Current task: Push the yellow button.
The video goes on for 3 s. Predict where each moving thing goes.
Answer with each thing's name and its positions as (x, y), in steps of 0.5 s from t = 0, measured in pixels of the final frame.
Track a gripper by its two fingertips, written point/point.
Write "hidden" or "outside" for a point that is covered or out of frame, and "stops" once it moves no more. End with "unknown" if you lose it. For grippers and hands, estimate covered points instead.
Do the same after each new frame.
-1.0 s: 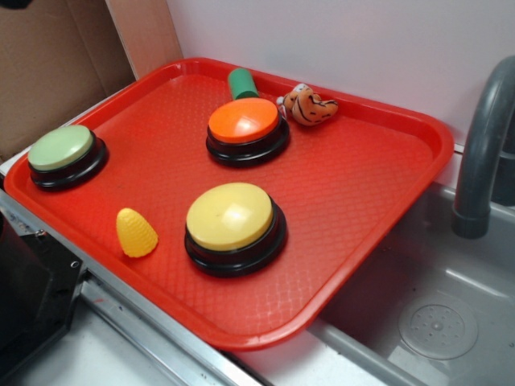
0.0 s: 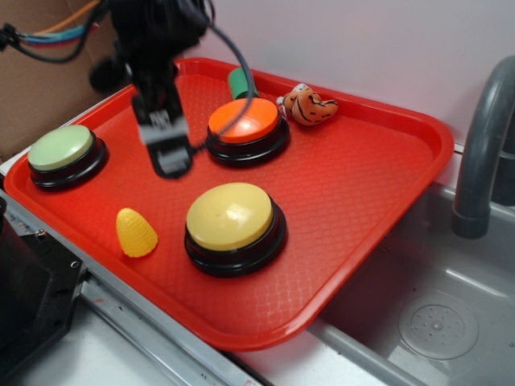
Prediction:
robot's right gripper: (174, 118)/(185, 167) (203, 136)/(208, 195) (216, 193)/(222, 244) (224, 196)/(228, 251) (185, 142)/(192, 197) (161, 132)/(170, 179) (143, 111)/(156, 154)

